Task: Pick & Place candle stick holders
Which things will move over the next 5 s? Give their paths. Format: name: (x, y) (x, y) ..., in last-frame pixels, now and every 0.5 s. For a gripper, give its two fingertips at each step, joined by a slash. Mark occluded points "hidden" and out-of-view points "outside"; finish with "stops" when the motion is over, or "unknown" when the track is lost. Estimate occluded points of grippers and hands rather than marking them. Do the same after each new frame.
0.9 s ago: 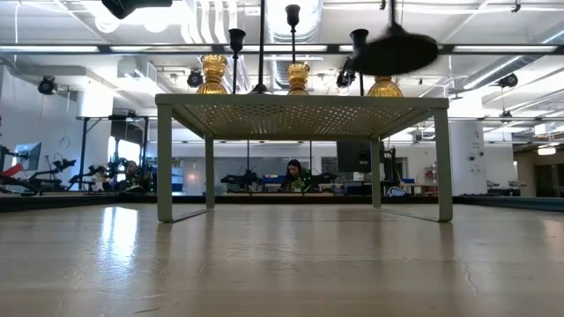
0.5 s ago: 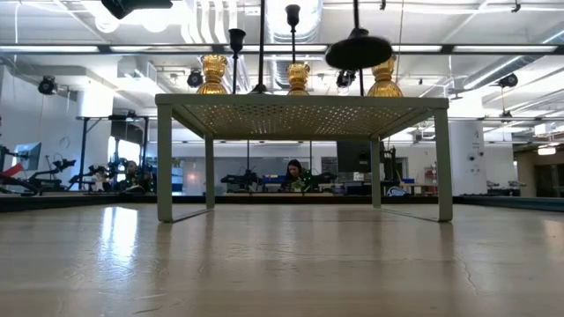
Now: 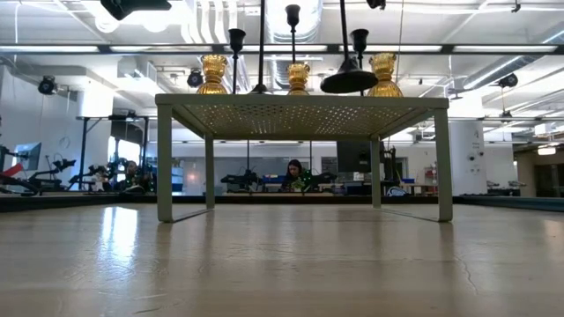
robot's left gripper: (167, 3)/outside (167, 3)/outside (166, 4)/outside (166, 4)/outside (166, 4)/outside outside outside (129, 28)/(120, 11) (137, 62)/(130, 49) (139, 80)/(130, 67) (138, 86)/(126, 74)
robot's right gripper: outside outside (319, 6)/(319, 6) (321, 7)/(320, 10) outside/(332, 7) outside/(361, 8) outside outside (471, 35)/(471, 35) (468, 59)/(468, 59) (466, 83)/(466, 83)

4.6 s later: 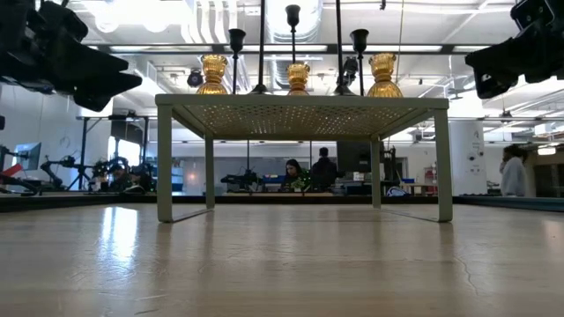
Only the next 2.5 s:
robot's left gripper: (138, 79)/(127, 66) (138, 87)/(126, 75) (139, 85)/(128, 82) (139, 87)/(128, 81) (140, 85)/(129, 76) (139, 85)/(129, 75)
robot's right gripper: (468, 61)/(468, 61) (466, 83)/(466, 83) (466, 84)/(466, 84) (466, 87)/(466, 87) (465, 94)/(465, 94) (465, 94)/(465, 94)

